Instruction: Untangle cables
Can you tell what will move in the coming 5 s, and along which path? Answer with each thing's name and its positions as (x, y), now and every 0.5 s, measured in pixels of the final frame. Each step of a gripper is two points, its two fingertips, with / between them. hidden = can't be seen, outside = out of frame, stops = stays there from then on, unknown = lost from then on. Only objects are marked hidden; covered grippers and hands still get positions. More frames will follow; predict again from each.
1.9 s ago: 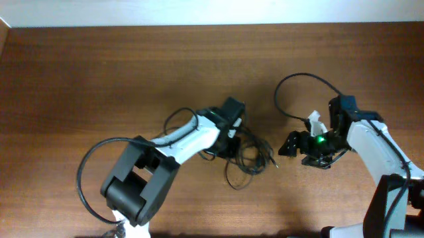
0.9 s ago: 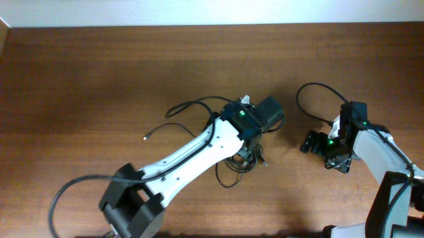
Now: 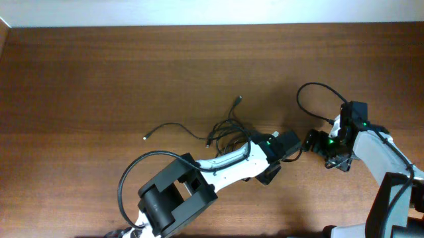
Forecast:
long thin black cable: (222, 143) (238, 152) (231, 138) (229, 141) (231, 145) (240, 152) (235, 164) (252, 155) (290, 129) (290, 139) (294, 146)
black cable with silver plug: (232, 139) (244, 151) (232, 136) (230, 139) (232, 140) (240, 145) (229, 159) (241, 153) (283, 140) (284, 147) (282, 147)
black cable with dark plugs: (232, 134) (245, 145) (235, 131) (234, 134) (235, 136) (241, 142) (229, 154) (240, 149) (282, 137) (283, 144) (281, 145)
robot's left gripper: (252, 165)/(262, 173) (246, 153)/(246, 153) (236, 113)/(236, 113) (231, 110)/(231, 110) (248, 117)/(248, 117) (215, 113)/(215, 113) (192, 127)/(211, 127) (191, 112)/(211, 110) (177, 135)/(202, 130) (182, 139)/(207, 130) (202, 142)/(226, 132)
robot's right gripper: (303, 148)/(329, 162) (275, 144)/(287, 151) (262, 143)/(265, 145) (258, 142)/(262, 148) (250, 147)/(255, 150) (272, 168)/(272, 168) (254, 159)/(254, 159) (281, 122)/(281, 122) (329, 53)/(329, 53) (294, 75)/(294, 75) (348, 129)/(348, 129)

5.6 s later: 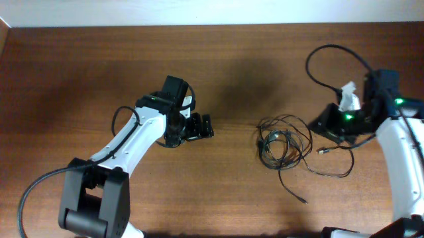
long thin black cable: (298, 153) (298, 154) (298, 156) (299, 163) (301, 165) (302, 167) (300, 168) (293, 165) (287, 162) stops
black cable with silver plug: (280, 148) (280, 148) (280, 151) (283, 158) (280, 162) (277, 165) (272, 170) (265, 166) (258, 161) stops
black cable with dark plugs: (279, 145) (279, 146) (280, 149) (283, 156) (279, 160) (276, 164) (272, 169) (265, 163) (259, 157) stops
robot's right gripper: (308, 126)/(312, 129) (250, 120)/(265, 124) (249, 135)/(263, 134) (251, 147)/(263, 146) (243, 158)/(250, 159) (247, 179)/(260, 177) (251, 184)/(251, 184) (254, 110)/(254, 110) (317, 139)/(318, 139) (317, 128)/(317, 128) (318, 130)/(318, 129)

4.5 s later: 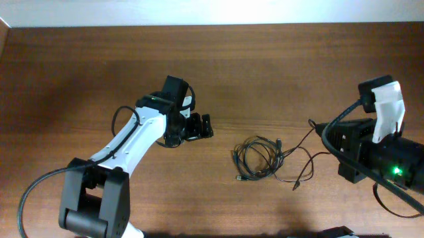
long thin black cable: (286, 159) (286, 159) (286, 159) (292, 151) (299, 141) (306, 133) (312, 132) (317, 131) (317, 132) (318, 131) (319, 141)
robot's right gripper: (317, 128)/(317, 128) (318, 130)/(318, 130) (318, 130)/(318, 129) (311, 119)/(311, 119) (358, 58)/(358, 58) (366, 57)/(366, 58) (385, 67)/(385, 68) (384, 69)/(384, 69) (382, 74)/(382, 74) (382, 75)/(382, 75) (395, 88)/(395, 88)

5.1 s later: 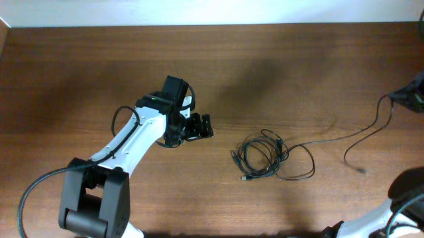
black cable with silver plug: (259, 159) (259, 159) (259, 159) (259, 159) (259, 159) (259, 159) (259, 159) (259, 156) (259, 152) stops
black cable with dark plugs: (262, 153) (262, 153) (262, 153) (262, 153) (262, 153) (262, 153) (262, 153) (266, 145) (269, 136) (263, 145) (262, 139)
robot's right gripper: (389, 95)/(391, 99) (340, 100)/(362, 122) (288, 131)/(311, 145) (285, 139)/(304, 152) (289, 135)/(308, 146) (284, 141)/(303, 152) (273, 135)/(291, 138) (276, 139)/(276, 139) (310, 98)/(311, 98) (264, 157)/(264, 157) (259, 117)/(259, 116)

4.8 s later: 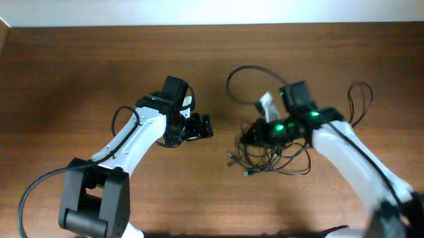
long thin black cable: (321, 140) (314, 141) (310, 139) (318, 133) (318, 133) (316, 126) (316, 123) (317, 123) (317, 123) (317, 124) (320, 126)
black cable with silver plug: (259, 152) (255, 149) (244, 144) (253, 131) (253, 131) (246, 126) (248, 124) (249, 123) (244, 121) (239, 119) (233, 123)
black cable with dark plugs: (261, 146) (262, 129) (246, 114) (273, 114) (270, 112) (263, 107) (262, 106) (263, 106) (263, 107) (263, 107) (271, 112)
robot's left gripper: (184, 141)/(212, 134) (184, 141)/(212, 134) (184, 141)/(212, 134) (184, 141)/(212, 134) (184, 141)/(212, 134) (184, 141)/(212, 134) (188, 132)/(215, 126) (234, 134)/(238, 144) (253, 121)/(254, 122) (223, 138)/(223, 138) (227, 157)/(227, 157)
robot's right gripper: (242, 142)/(242, 142) (284, 103)/(284, 103) (253, 56)/(253, 55) (324, 81)/(324, 81) (273, 123)/(295, 130) (244, 125)/(244, 125) (246, 113)/(246, 113) (252, 104)/(252, 104) (244, 95)/(244, 95) (269, 104)/(295, 115) (245, 105)/(269, 99)

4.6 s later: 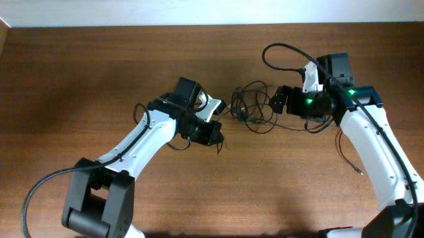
long thin black cable: (317, 124) (321, 126) (324, 128) (324, 131) stops
black cable with silver plug: (238, 119) (232, 124) (225, 128) (138, 106) (108, 101) (130, 114) (137, 122) (140, 127) (144, 132) (146, 136) (146, 136)
black cable with dark plugs: (263, 107) (274, 113) (284, 119) (283, 125) (277, 130) stops
robot's left gripper: (222, 140)/(222, 140) (229, 161)/(229, 161) (198, 170)/(198, 170) (107, 49)/(107, 49) (68, 61)/(68, 61) (111, 103)/(111, 103) (128, 111)/(142, 90) (143, 104)/(144, 103) (138, 141)/(144, 140) (155, 115)/(161, 113) (183, 109)/(205, 107)
robot's right gripper: (270, 103)/(298, 108) (252, 107)/(269, 103) (306, 125)/(307, 125) (327, 130)/(327, 130) (321, 134)/(324, 135) (318, 134)/(324, 136) (306, 130)/(333, 141) (300, 129)/(326, 141) stops

